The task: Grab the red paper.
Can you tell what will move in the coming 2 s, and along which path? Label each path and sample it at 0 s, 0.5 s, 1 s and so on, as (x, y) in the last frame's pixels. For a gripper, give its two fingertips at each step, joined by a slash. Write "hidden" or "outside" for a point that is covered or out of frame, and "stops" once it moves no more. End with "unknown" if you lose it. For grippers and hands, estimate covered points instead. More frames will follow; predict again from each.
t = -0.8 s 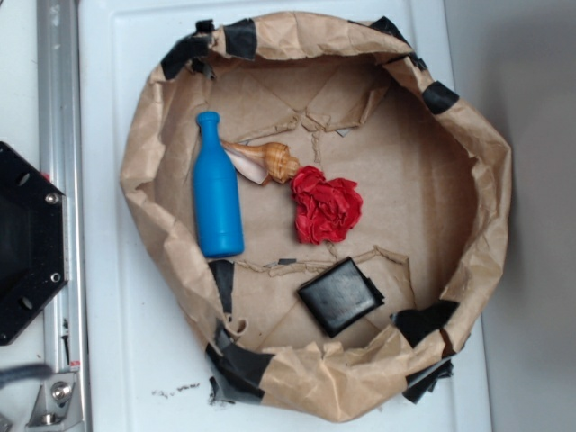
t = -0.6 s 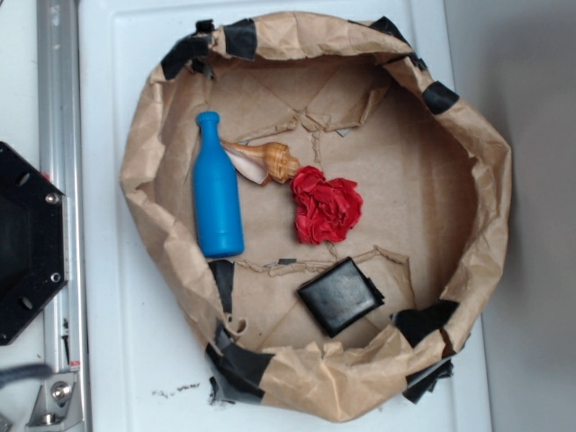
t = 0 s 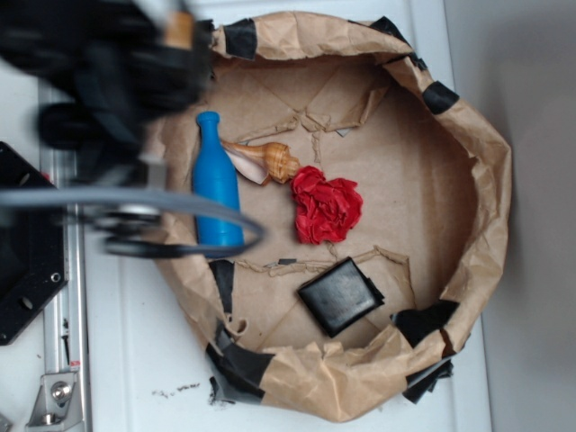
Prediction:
crumpled red paper: (326, 206) (321, 206) (295, 204) hidden hidden
black robot gripper: (144, 112)/(157, 50) (313, 183)/(333, 124) (291, 210)/(307, 166) (276, 215)/(288, 180) (271, 183)/(281, 151)

